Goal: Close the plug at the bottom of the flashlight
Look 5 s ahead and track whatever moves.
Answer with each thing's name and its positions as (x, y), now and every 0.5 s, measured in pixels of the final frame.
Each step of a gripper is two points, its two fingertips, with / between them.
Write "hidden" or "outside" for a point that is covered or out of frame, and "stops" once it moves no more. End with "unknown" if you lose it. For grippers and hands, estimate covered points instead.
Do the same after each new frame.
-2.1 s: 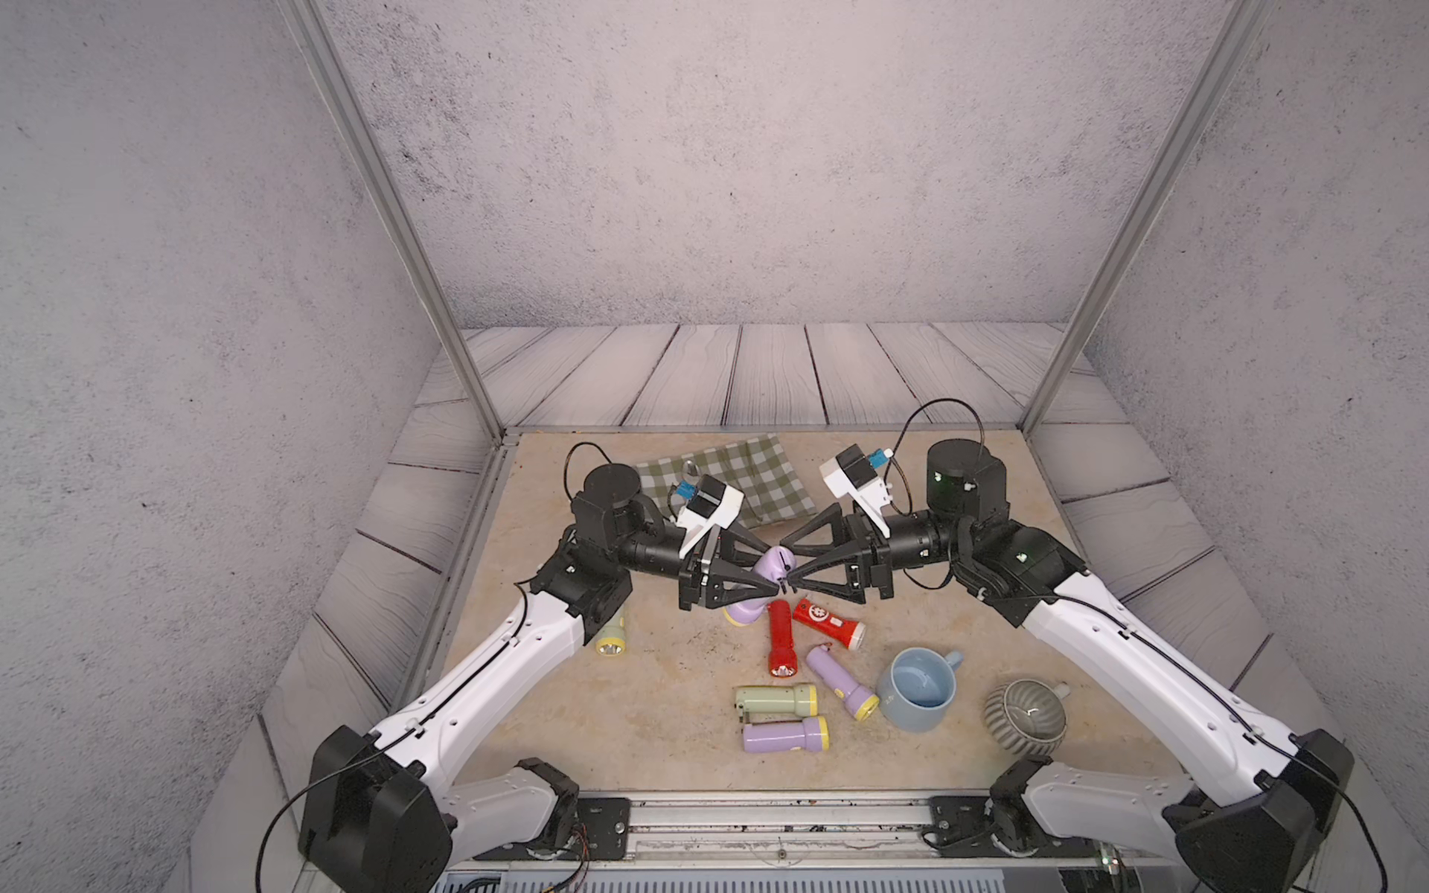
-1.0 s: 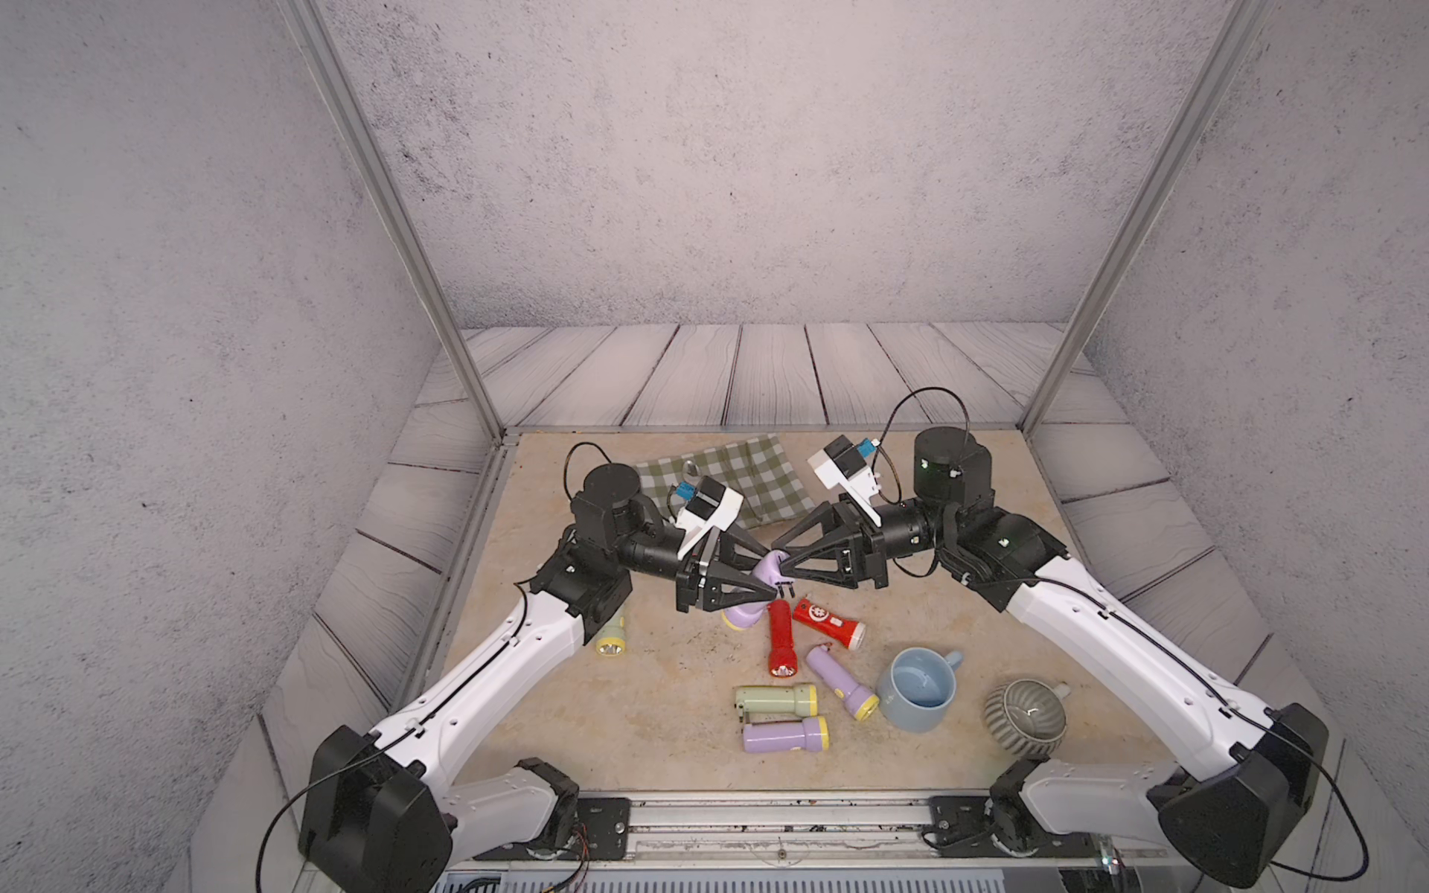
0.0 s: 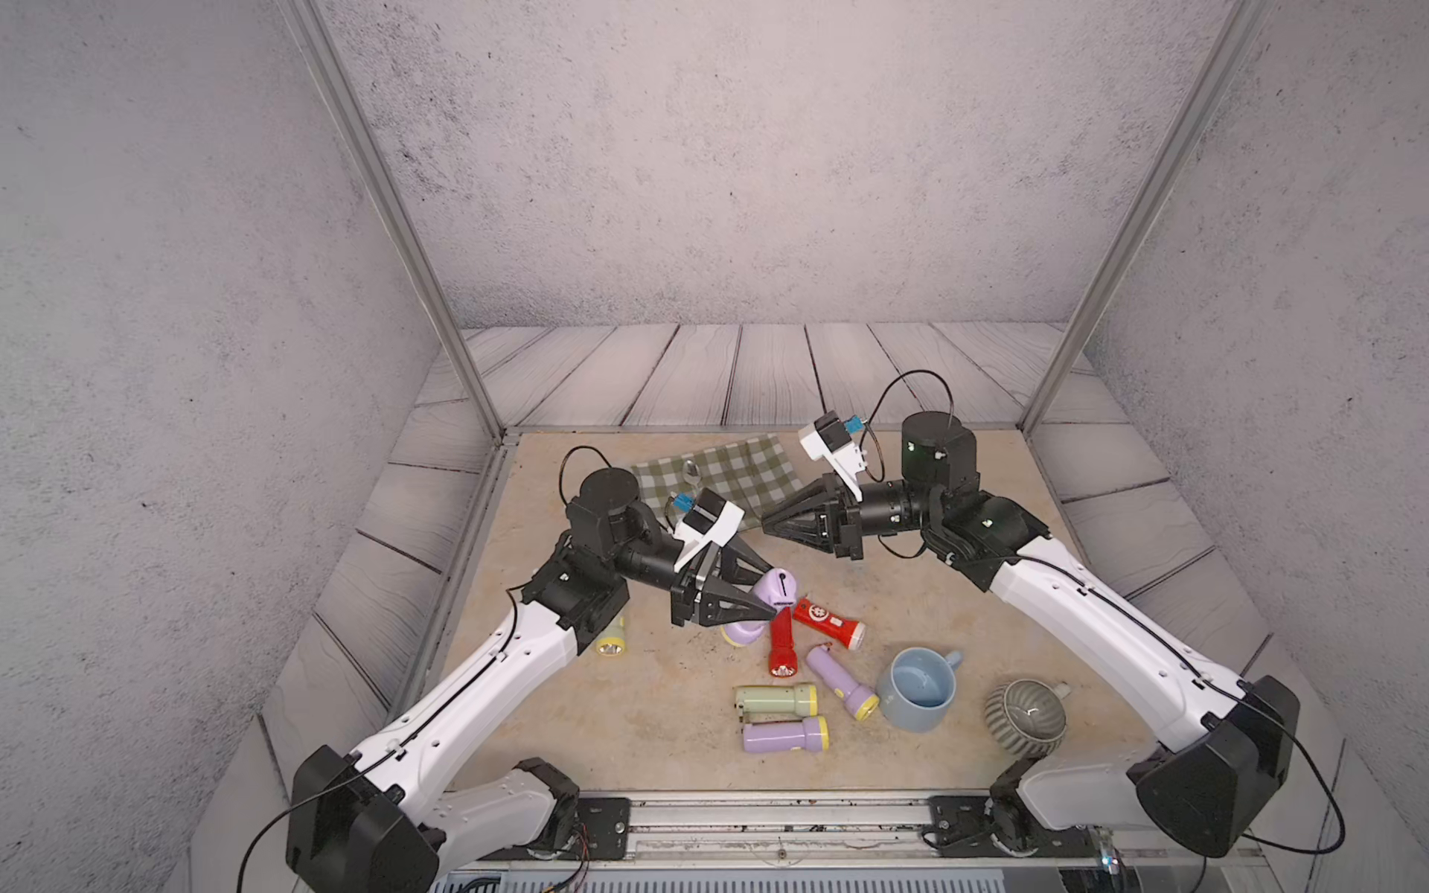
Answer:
purple flashlight with yellow rim: (761, 607) (737, 551) (683, 559) (665, 594) (662, 613) stops
robot's left gripper: (785, 583)/(776, 611) (749, 521)/(762, 537) (676, 536)/(697, 537) (655, 580)/(675, 575) (653, 597)/(673, 592) (646, 602)/(668, 597) (641, 602)/(669, 596) (639, 569)/(666, 564) (737, 600)/(762, 600) (776, 610)/(801, 613) (772, 625)/(799, 630)
robot's right gripper: (763, 528)/(763, 521) (824, 510)/(834, 500) (841, 535)/(856, 528) (843, 538)/(858, 532) (842, 536)/(858, 530) (841, 538)/(857, 531) (839, 540)/(857, 532) (837, 549)/(843, 547) (845, 590)/(859, 586) (845, 588)/(875, 580) (845, 589)/(879, 580)

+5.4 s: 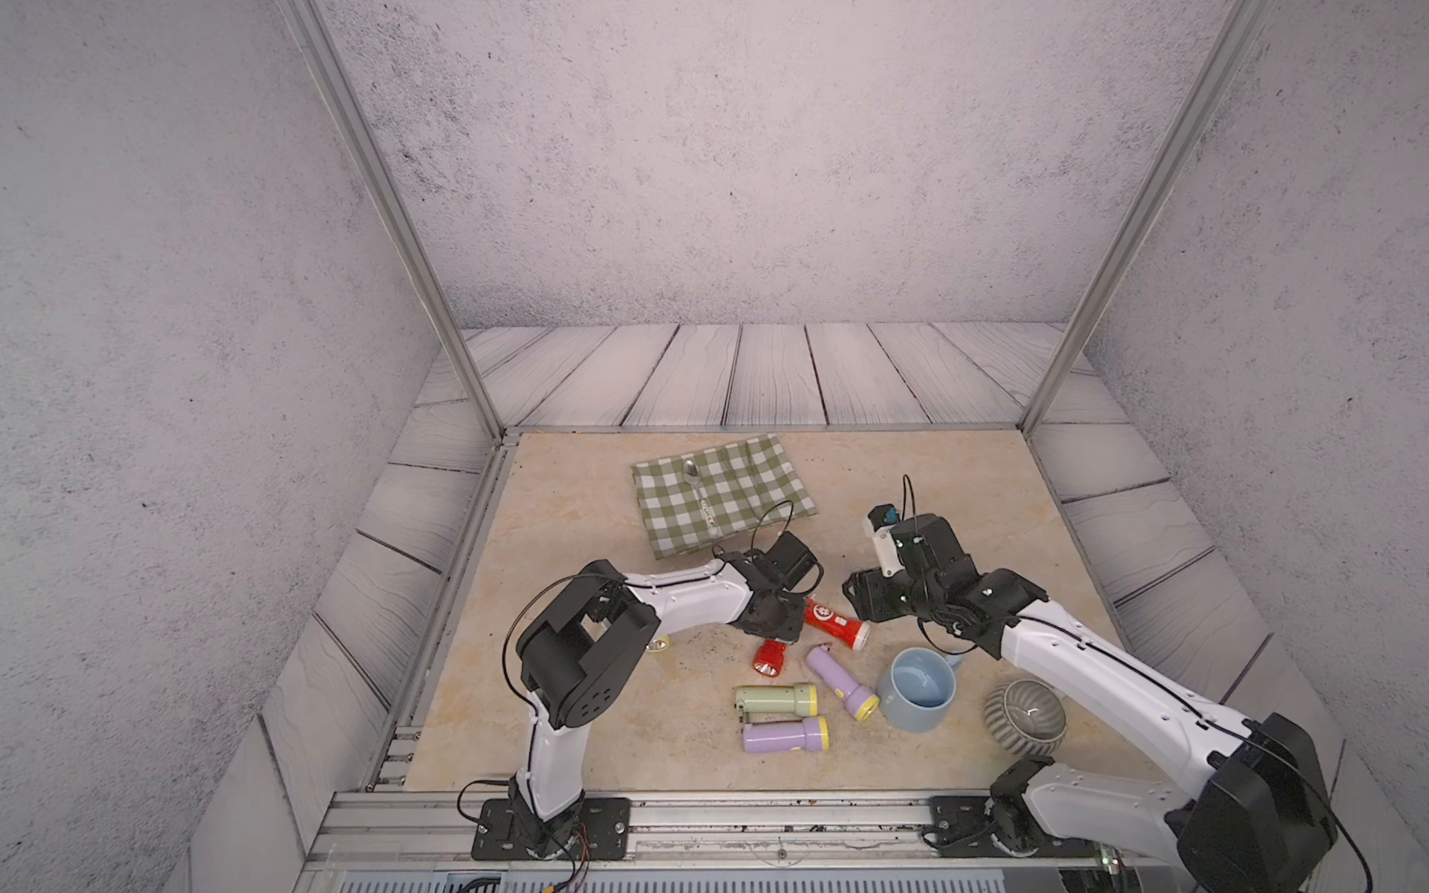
all-red flashlight: (775, 638) (777, 607) (757, 599) stops
robot's left gripper: (774, 627)/(794, 632) (776, 597)/(797, 605) (760, 573)/(778, 588) (759, 579)/(770, 604) (782, 587)/(783, 614) stops
robot's right gripper: (846, 588)/(881, 580) (848, 586)/(880, 579) (835, 559)/(863, 552) (803, 541)/(823, 525) (793, 554)/(803, 531) (790, 584)/(803, 546) (784, 599)/(794, 558) (773, 599)/(783, 566) (774, 603)/(786, 562) (782, 597)/(794, 558) (776, 595)/(784, 568)

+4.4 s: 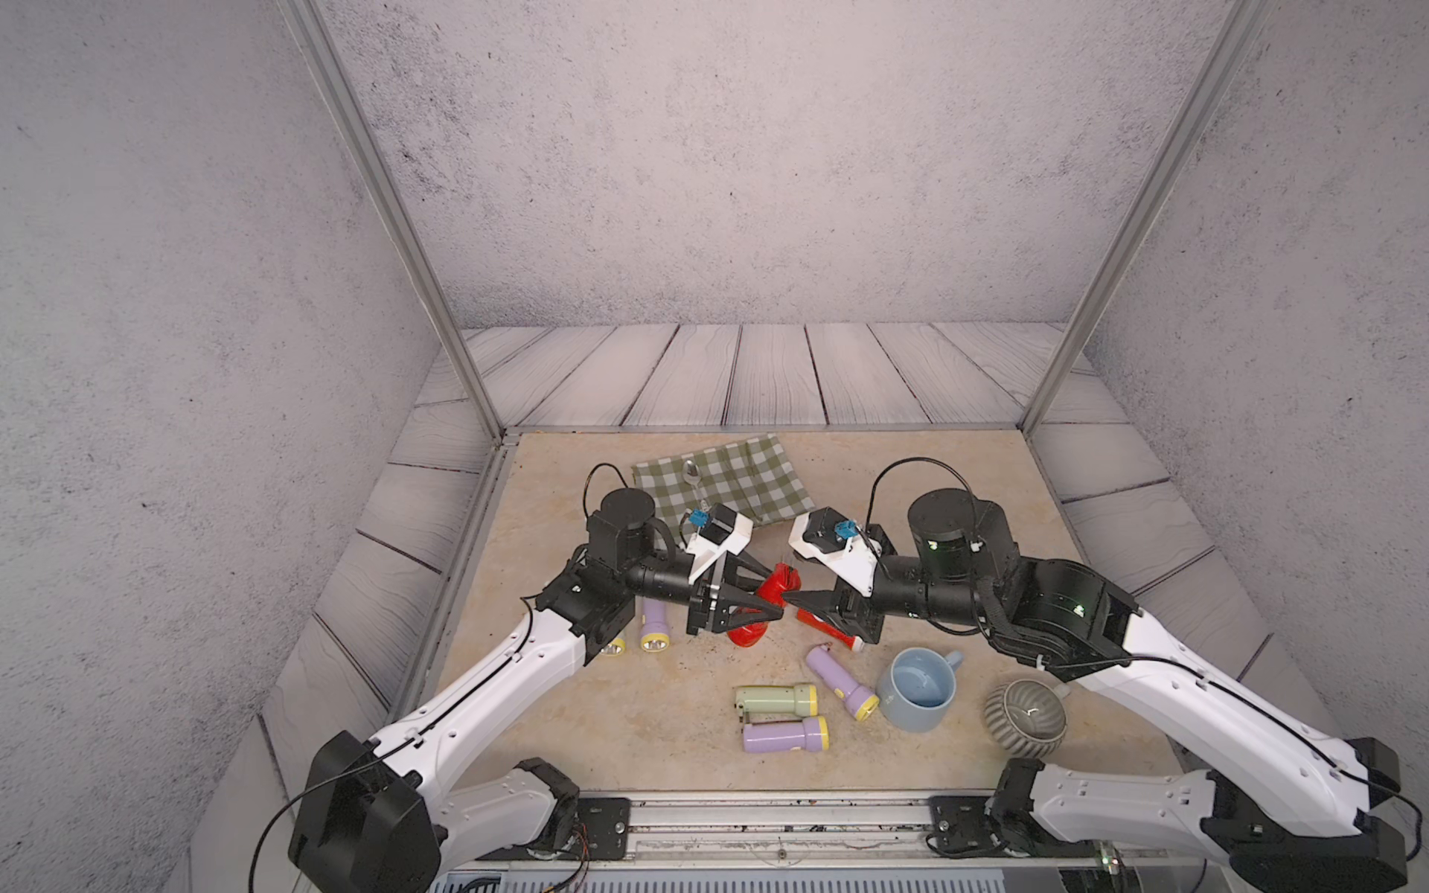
robot's right gripper: (783, 597)/(795, 558) (776, 597)/(785, 567) (775, 605)/(785, 572) (779, 594)/(781, 585) (787, 600)/(795, 572) (773, 595)/(788, 552) (773, 594)/(784, 562) (771, 595)/(781, 566) (770, 601)/(780, 570) (773, 595)/(775, 587) (795, 600)/(804, 574)

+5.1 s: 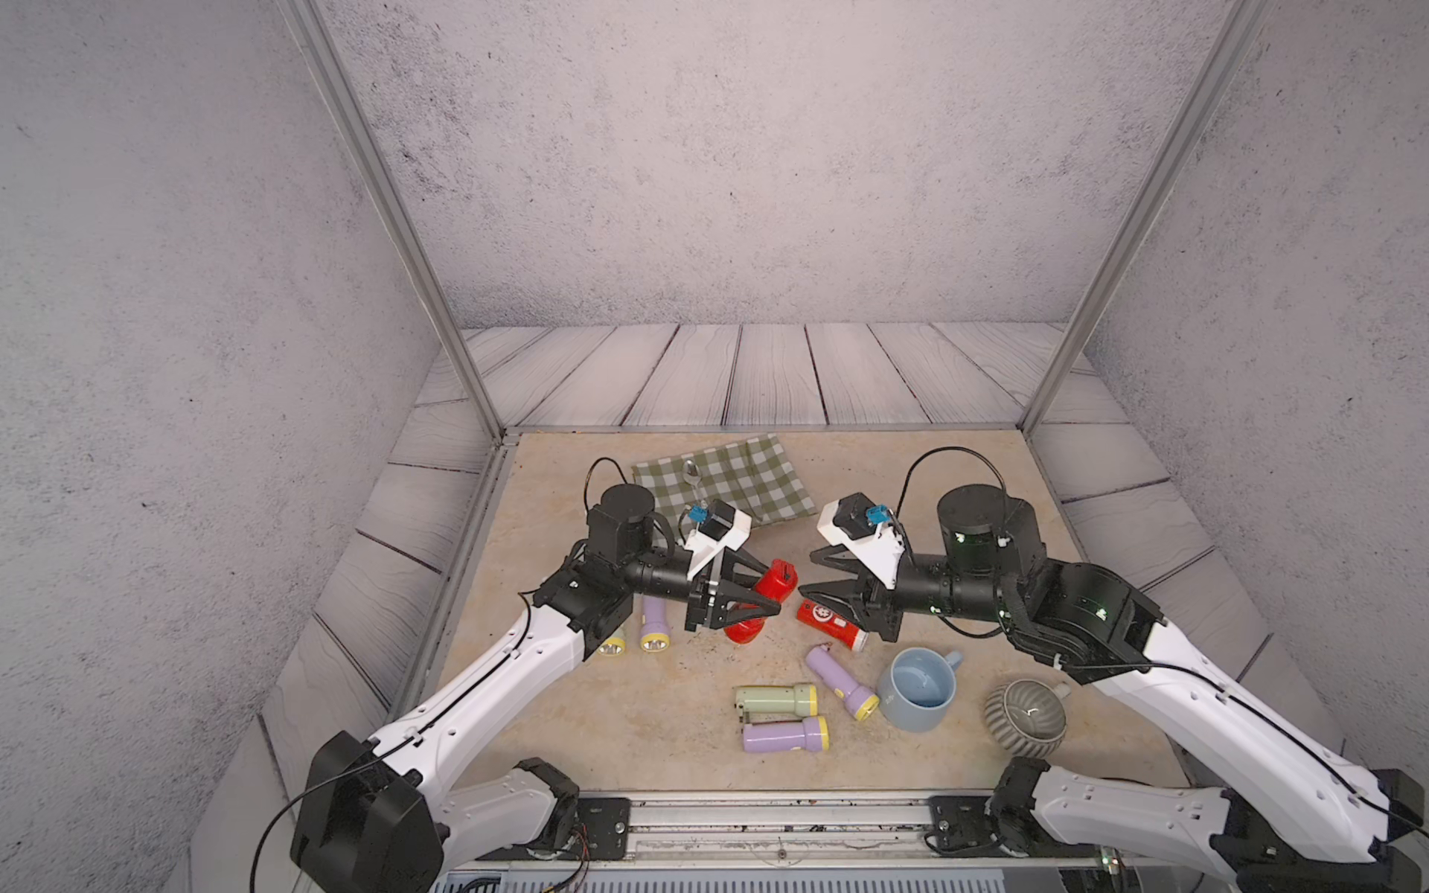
all-red flashlight: (761, 601) (761, 596) (751, 574) (714, 563) (705, 596) (709, 613) stops
robot's left gripper: (782, 581)/(780, 606) (783, 582)/(780, 607) (764, 544)/(775, 561) (712, 538)/(731, 540) (701, 586)/(721, 582) (702, 605)/(722, 600) (694, 608)/(714, 604) (689, 609)/(714, 603) (685, 600)/(714, 593) (685, 573)/(713, 568) (709, 582)/(734, 581)
robot's right gripper: (800, 591)/(811, 560) (784, 597)/(794, 560) (796, 563)/(815, 534) (822, 555)/(848, 533) (825, 558)/(852, 537) (825, 559)/(853, 538) (824, 559)/(853, 538) (824, 560)/(853, 538) (824, 560)/(853, 538) (821, 561)/(851, 539) (817, 571)/(848, 552)

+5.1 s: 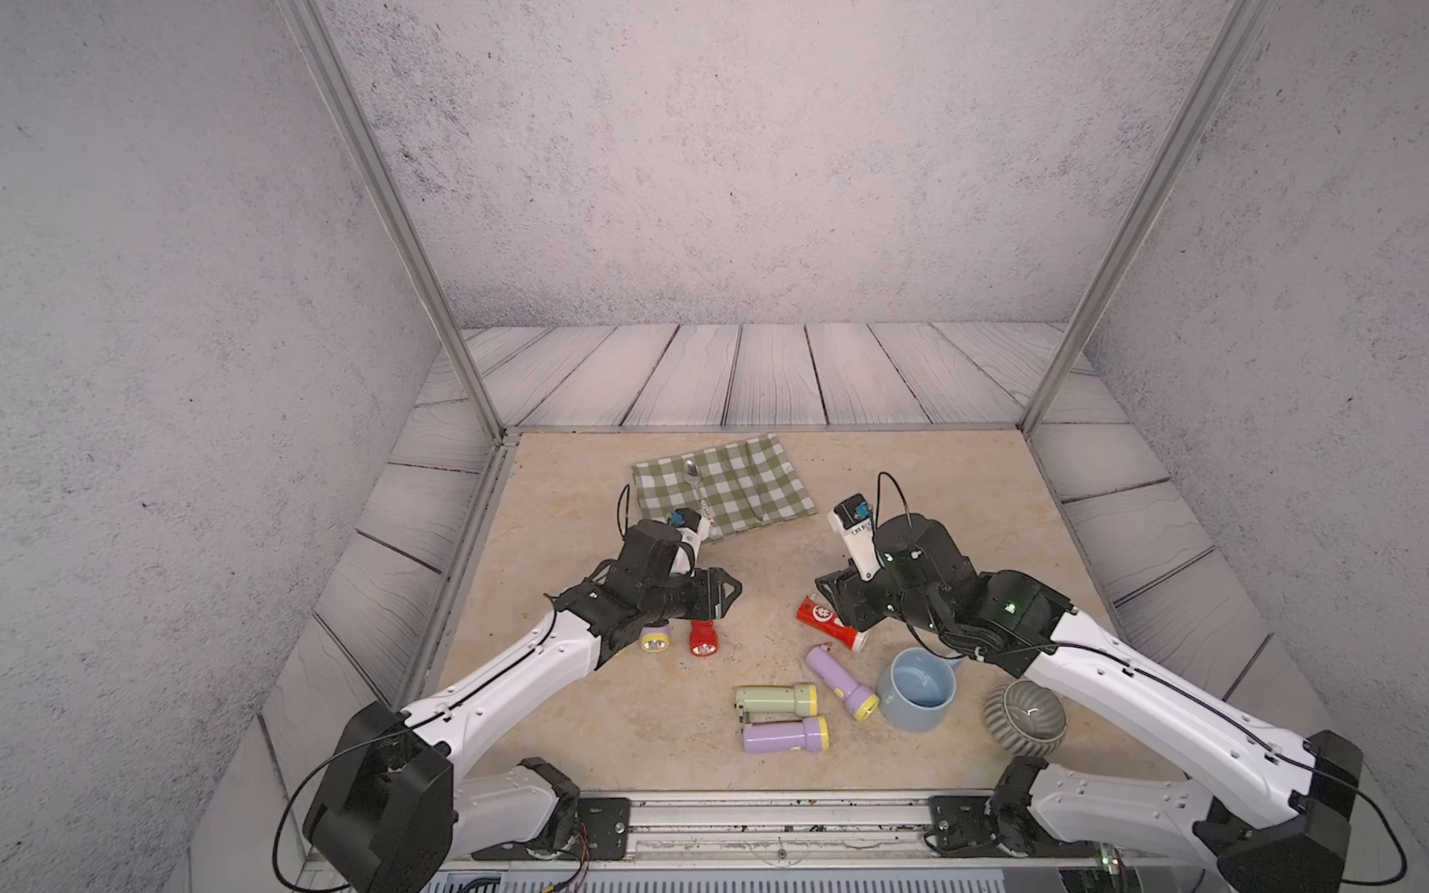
red flashlight with white rim: (833, 623) (833, 623) (834, 623) (839, 621) (849, 617) (860, 612) (863, 604) (853, 603) stops
robot's left gripper: (717, 587)/(742, 588) (759, 614)/(781, 620) (775, 629)/(798, 632) (794, 634)/(817, 635) (810, 624)/(833, 624) (840, 598)/(862, 598) (853, 584)/(875, 583) stops
robot's right gripper: (819, 581)/(851, 564) (854, 592)/(887, 583) (856, 592)/(865, 590) (859, 591)/(867, 590) (862, 598)/(867, 597) (870, 601)/(875, 600) (880, 601)/(884, 601) (863, 591)/(867, 591) (898, 564)/(905, 565) (905, 562)/(913, 563) (907, 558)/(916, 559)

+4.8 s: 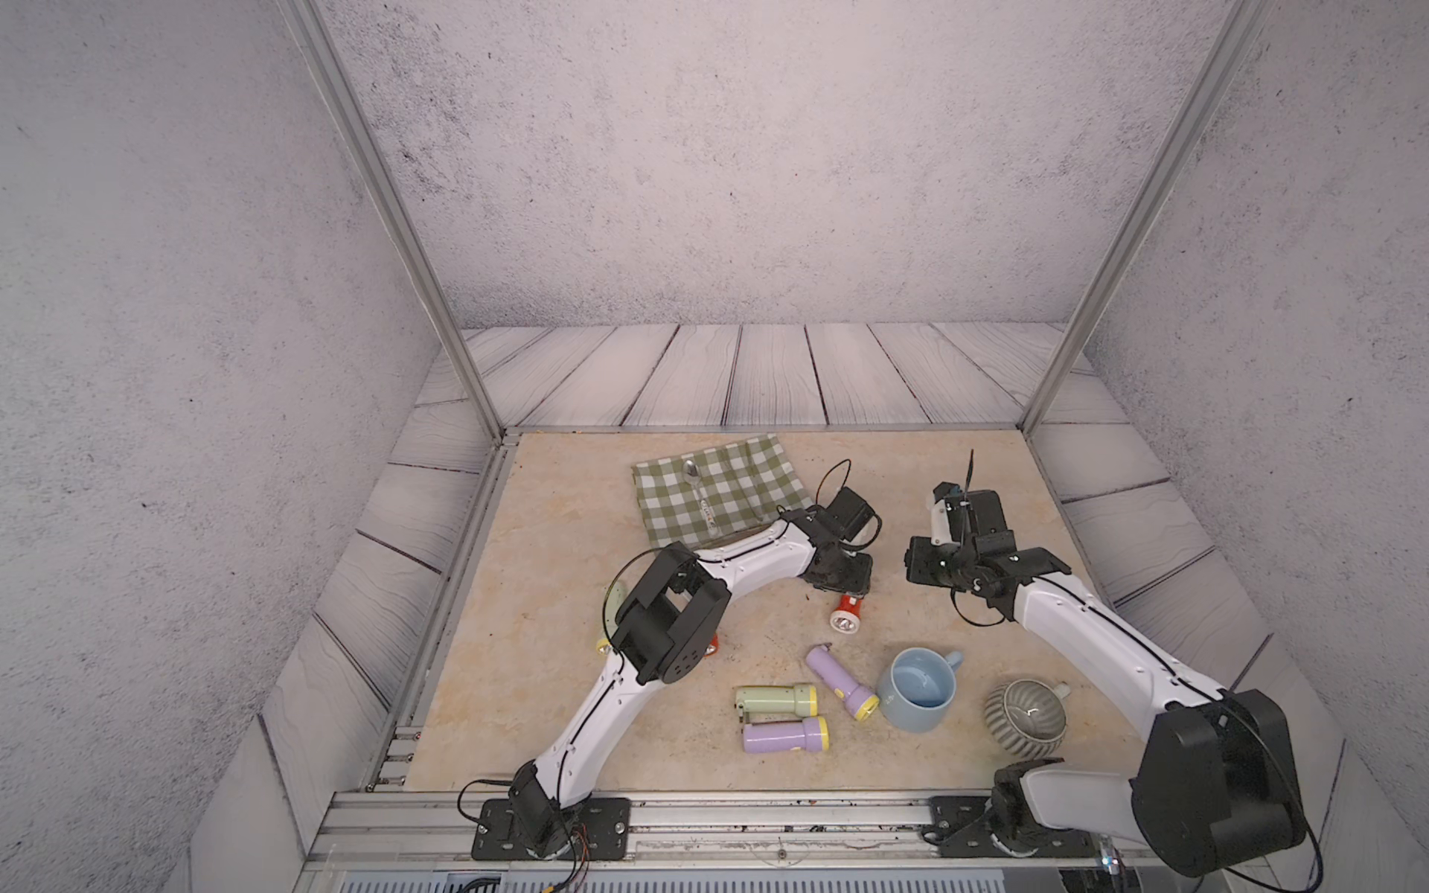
red flashlight with white rim: (851, 598) (846, 598) (844, 596) (822, 603) (790, 549) (775, 559) (771, 578) (764, 585) stops
robot's left gripper: (847, 586)/(870, 591) (843, 586)/(868, 594) (843, 586)/(864, 595) (827, 591)/(845, 600) (799, 530)/(814, 542) (784, 536)/(792, 554) (790, 558)/(790, 580) (784, 563)/(782, 588) stops
robot's right gripper: (907, 558)/(915, 559) (908, 556)/(918, 558) (911, 558)/(921, 561) (908, 552)/(922, 556) (888, 535)/(910, 541) (847, 509)/(868, 509) (802, 519)/(809, 506) (796, 533)/(798, 514) (790, 541)/(789, 518) (791, 560)/(784, 534) (792, 580)/(785, 554)

